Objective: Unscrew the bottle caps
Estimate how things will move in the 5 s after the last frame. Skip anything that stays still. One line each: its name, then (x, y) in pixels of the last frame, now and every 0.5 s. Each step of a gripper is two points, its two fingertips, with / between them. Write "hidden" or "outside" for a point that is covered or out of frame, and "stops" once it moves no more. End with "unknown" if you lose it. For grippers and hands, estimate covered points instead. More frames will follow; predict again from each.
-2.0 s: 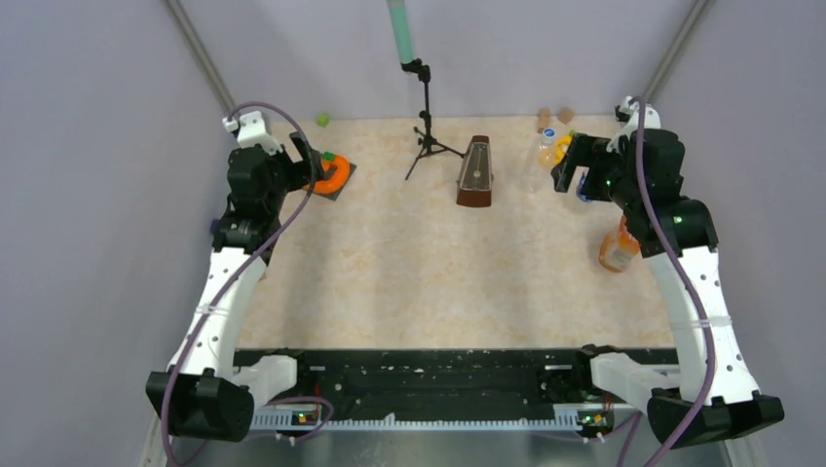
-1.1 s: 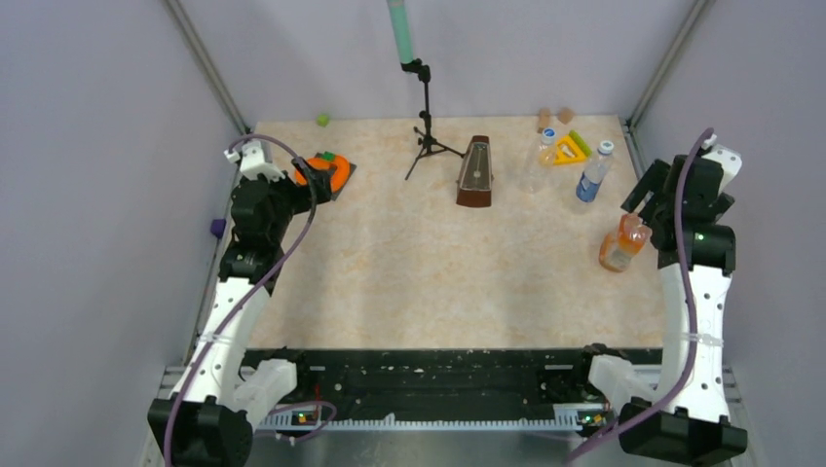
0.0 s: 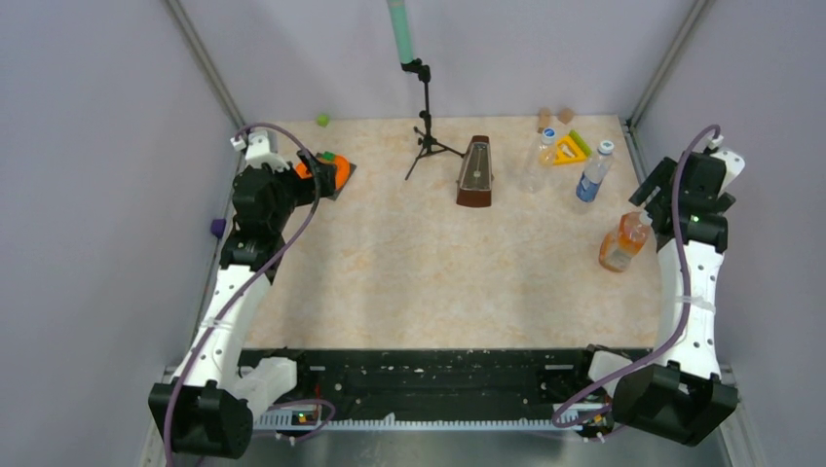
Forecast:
orange drink bottle: (622, 243) (622, 243) (622, 243) (622, 243) (598, 244) (569, 247) (539, 249) (480, 254) (453, 259) stops
robot's left gripper: (298, 174)/(333, 165) (299, 171)/(332, 162) (303, 167)/(334, 159) (305, 168)/(336, 160) (304, 168)/(336, 160) (307, 173)/(340, 165) (341, 172)/(367, 177) (424, 207)/(435, 229) (446, 226)/(452, 249) (452, 238)/(454, 258) (454, 248)/(454, 259)
robot's right gripper: (648, 198)/(684, 221) (641, 201)/(672, 221) (634, 208)/(659, 224) (636, 209)/(654, 220) (637, 209)/(649, 216) (620, 208)/(631, 215) (561, 220)/(571, 222) (504, 222)/(511, 221) (478, 226)/(483, 223) (472, 222)/(476, 218) (470, 222)/(473, 219)

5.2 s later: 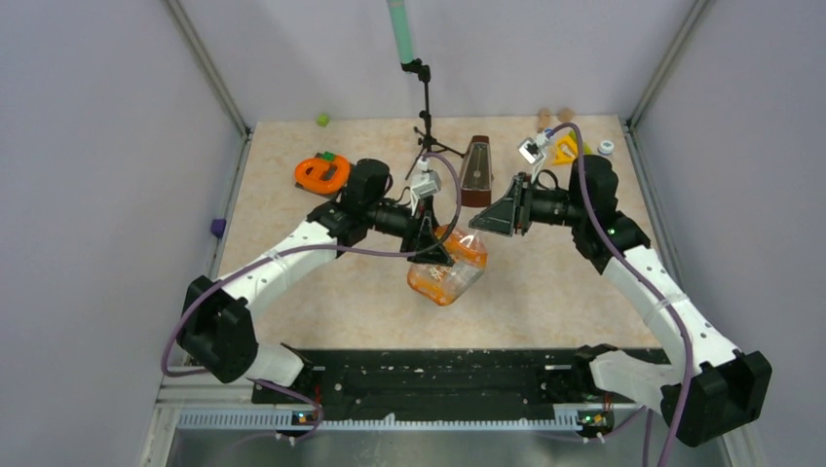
orange drink bottle: (448, 264) (443, 259) (438, 253) (434, 248) (424, 244) (415, 239) (410, 239) (410, 240) (410, 243) (408, 251) (405, 264)
robot's left gripper: (453, 250)/(453, 261) (451, 242)/(453, 261) (451, 246)/(453, 257) (434, 235)/(440, 249) (404, 222)/(413, 238) (407, 226)/(414, 243) (409, 229)/(415, 246) (413, 229)/(418, 247) (414, 230)/(419, 249) (412, 245)/(416, 263) (413, 261)/(416, 277)
robot's right gripper: (469, 222)/(473, 218) (469, 220)/(473, 217) (469, 219)/(473, 216) (465, 223)/(476, 219) (470, 222)/(484, 222) (469, 221)/(476, 227) (465, 223)/(472, 228) (457, 229)/(464, 234) (456, 231)/(459, 234) (451, 241)/(455, 241) (448, 249)/(451, 248)

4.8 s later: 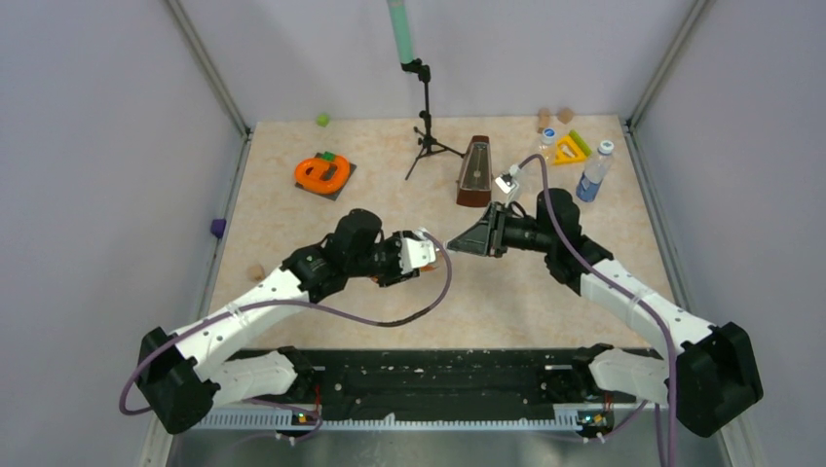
orange drink bottle: (405, 259) (404, 270) (405, 273) (407, 260) (405, 251) (402, 251) (402, 256) (403, 269) (405, 259) (396, 245) (405, 244)
robot's left gripper: (412, 254)/(415, 271) (414, 264)/(417, 280) (415, 267)/(418, 283) (415, 268)/(417, 283) (408, 244)/(412, 261) (408, 245)/(411, 262) (408, 246)/(411, 263) (412, 264)/(414, 280) (413, 254)/(416, 270) (400, 242)/(404, 258) (406, 242)/(410, 259)
robot's right gripper: (449, 246)/(452, 245) (449, 250)/(452, 248) (449, 251)/(452, 249) (449, 252)/(453, 249) (444, 248)/(453, 246) (445, 234)/(452, 236) (443, 241)/(447, 242) (445, 255)/(449, 252) (445, 257)/(456, 252) (456, 232)/(469, 240) (474, 223)/(484, 234)

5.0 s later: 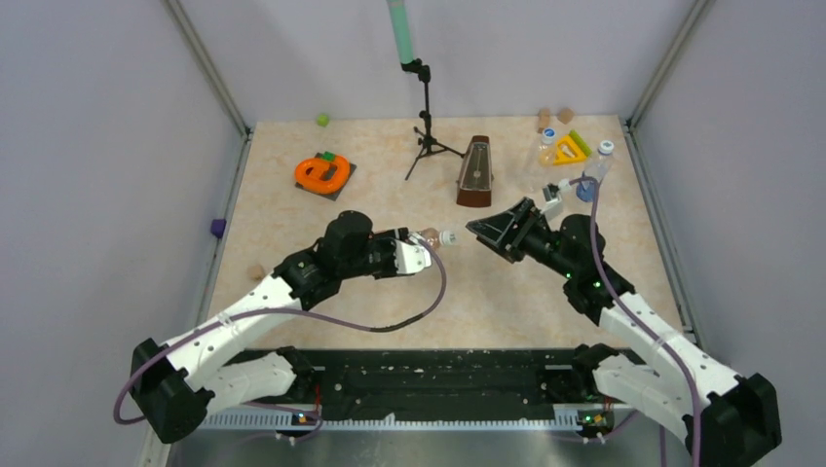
orange drink bottle: (405, 244) (407, 242) (408, 243) (408, 252) (408, 263) (410, 263) (409, 251) (407, 250) (406, 256) stops
robot's left gripper: (408, 241)/(411, 258) (411, 240)/(414, 257) (412, 238)/(414, 255) (414, 247)/(417, 264) (416, 264)/(418, 279) (417, 254)/(419, 270) (409, 249)/(412, 266) (412, 239)/(415, 257) (412, 240)/(415, 258) (415, 253)/(418, 269) (418, 264)/(420, 280)
robot's right gripper: (469, 223)/(478, 234) (457, 229)/(462, 238) (450, 236)/(454, 242) (450, 240)/(454, 242) (450, 250)/(454, 250) (448, 259)/(461, 258) (456, 235)/(466, 240) (452, 233)/(458, 240) (450, 235)/(453, 239) (451, 240)/(454, 241) (452, 251)/(455, 250)

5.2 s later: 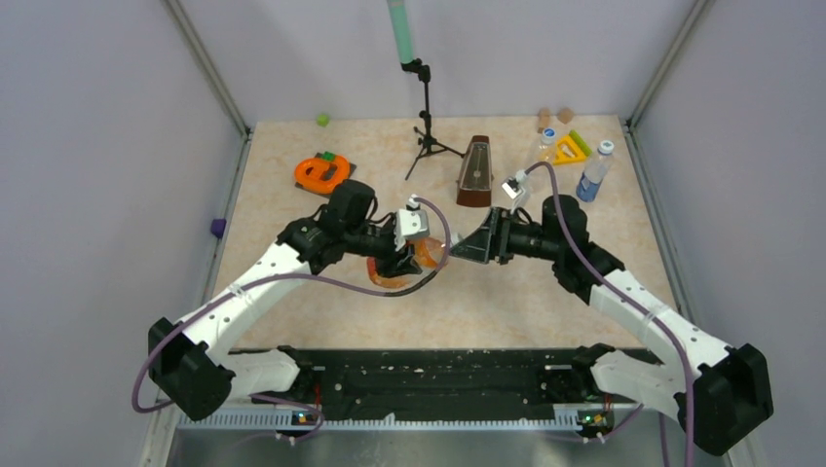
orange drink bottle: (408, 261) (405, 251) (409, 246) (409, 248) (409, 252) (409, 263) (411, 265) (414, 256) (417, 248) (418, 244) (417, 252)
robot's right gripper: (450, 250)/(462, 250) (459, 236)/(472, 238) (459, 234)/(468, 244) (453, 237)/(458, 244) (454, 242)/(457, 245) (454, 247)/(457, 248) (453, 254)/(461, 253) (458, 252)/(467, 251) (476, 259)/(487, 260) (478, 261)/(492, 264) (473, 245)/(482, 252)

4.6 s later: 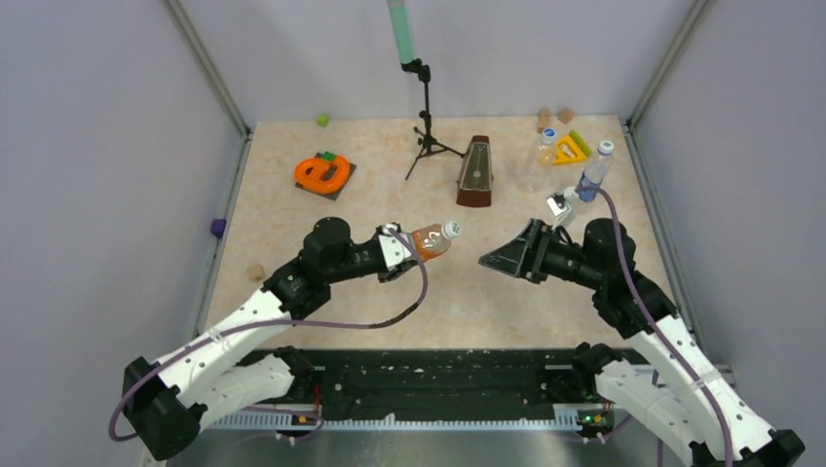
orange drink bottle: (418, 245) (417, 254) (417, 250) (417, 253) (414, 254) (413, 257) (413, 262) (415, 266) (412, 261) (409, 257) (412, 250)
robot's left gripper: (421, 242)/(426, 259) (419, 252)/(422, 269) (425, 243)/(428, 260) (422, 249)/(424, 266) (421, 250)/(423, 267) (420, 251)/(422, 268) (420, 253)/(422, 270) (427, 262)/(427, 276) (421, 253)/(423, 268) (412, 250)/(415, 266) (415, 243)/(418, 261)
robot's right gripper: (481, 258)/(493, 262) (467, 240)/(478, 248) (457, 238)/(464, 243) (459, 233)/(468, 238) (458, 240)/(464, 244) (455, 242)/(461, 247) (456, 246)/(460, 247) (461, 249)/(464, 246) (462, 257)/(471, 250) (465, 235)/(474, 240) (461, 231)/(466, 240)

